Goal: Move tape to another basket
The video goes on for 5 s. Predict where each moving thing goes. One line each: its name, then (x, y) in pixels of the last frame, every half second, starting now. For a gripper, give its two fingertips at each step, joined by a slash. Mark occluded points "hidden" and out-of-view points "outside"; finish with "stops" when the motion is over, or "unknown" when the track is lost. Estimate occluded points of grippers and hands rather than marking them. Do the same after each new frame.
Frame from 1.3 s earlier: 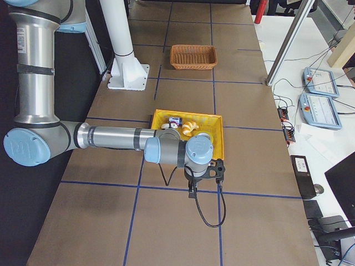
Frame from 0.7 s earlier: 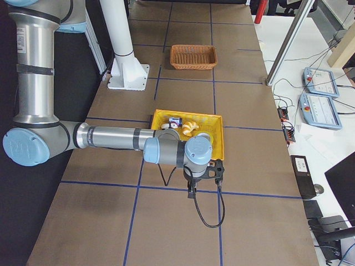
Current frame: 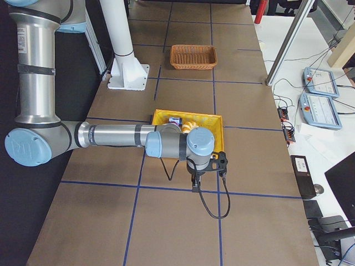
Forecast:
yellow tape roll: hidden hidden hidden (204, 143) (204, 143) (204, 143) (204, 143) (204, 143) (204, 143) (204, 143) (209, 136)
robot's right gripper: (196, 167)/(196, 187) (201, 147)/(204, 165) (202, 135)/(204, 152) (203, 132)/(203, 148) (205, 136)/(205, 151) (203, 138)/(203, 152) (202, 139)/(201, 153) (200, 140)/(200, 153) (200, 141)/(199, 154) (199, 143)/(199, 153) (201, 147)/(201, 150)

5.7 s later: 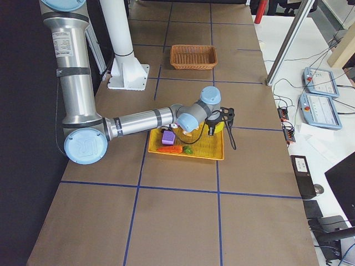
yellow tape roll: (216, 126) (212, 98) (208, 71) (198, 58) (188, 45) (176, 33) (169, 27) (165, 25) stops
robot's left gripper: outside outside/(201, 0) (204, 7)/(204, 9) (200, 16)/(201, 15) (197, 19)/(199, 15) (191, 22)/(194, 14) (186, 18)/(192, 7) (182, 12)/(191, 0) (174, 18)/(184, 7) (169, 22)/(178, 11) (167, 23)/(177, 13)
robot's right gripper: (213, 129)/(212, 132) (211, 100)/(210, 103) (205, 78)/(204, 81) (197, 62)/(196, 65) (187, 51)/(186, 54) (177, 38)/(176, 41) (167, 31)/(167, 34) stops

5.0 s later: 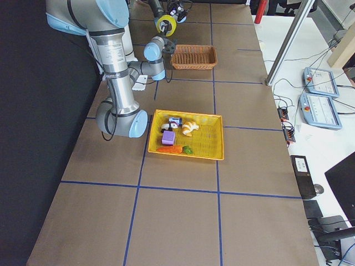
yellow tape roll: (166, 25) (166, 25) (165, 25) (164, 25) (163, 24) (169, 26) (178, 30) (182, 32) hidden hidden (189, 50)
robot's left gripper: (167, 23)/(177, 13) (165, 24)/(175, 14) (163, 26)/(173, 16) (166, 23)/(169, 21) (167, 21)/(167, 21) (176, 18)/(176, 17) (182, 28)/(182, 28) (185, 37)/(185, 37) (187, 48)/(187, 48) (186, 56)/(186, 56) (190, 59)/(190, 59)
robot's right gripper: (166, 31)/(165, 34) (166, 31)/(165, 34) (165, 32)/(165, 35) (166, 30)/(164, 37) (166, 27)/(163, 41) (167, 27)/(164, 41) (177, 33)/(173, 47) (190, 47)/(187, 62) (199, 66)/(198, 79) (203, 78)/(205, 90) (205, 82)/(207, 94)

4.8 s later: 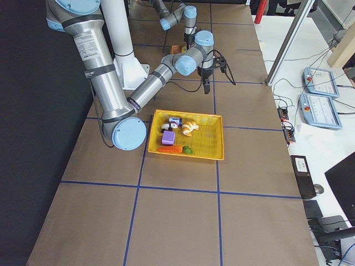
yellow tape roll: (189, 50) hidden hidden hidden (194, 57) stops
robot's left gripper: (188, 58)/(188, 58) (192, 60)/(192, 60) (194, 58)/(194, 61) (199, 48)/(199, 54) (205, 31)/(204, 36) (204, 15)/(202, 19) (201, 6)/(199, 10) (199, 3)/(198, 7) (199, 1)/(198, 5) outside/(198, 2) outside
robot's right gripper: (204, 82)/(207, 94) (205, 83)/(208, 95) (206, 85)/(209, 97) (209, 93)/(214, 105) (208, 114)/(214, 128) (204, 148)/(210, 165) (197, 170)/(202, 190) (198, 172)/(200, 193) (199, 173)/(200, 194) (199, 169)/(199, 189) (199, 168)/(200, 189)

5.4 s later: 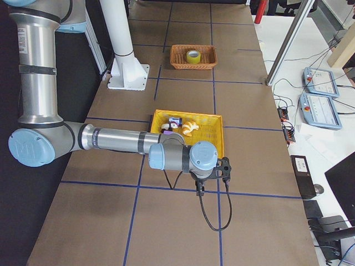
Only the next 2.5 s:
robot's right gripper: (199, 168)/(199, 189) (199, 169)/(199, 189) (198, 170)/(198, 191) (197, 174)/(198, 195) stops

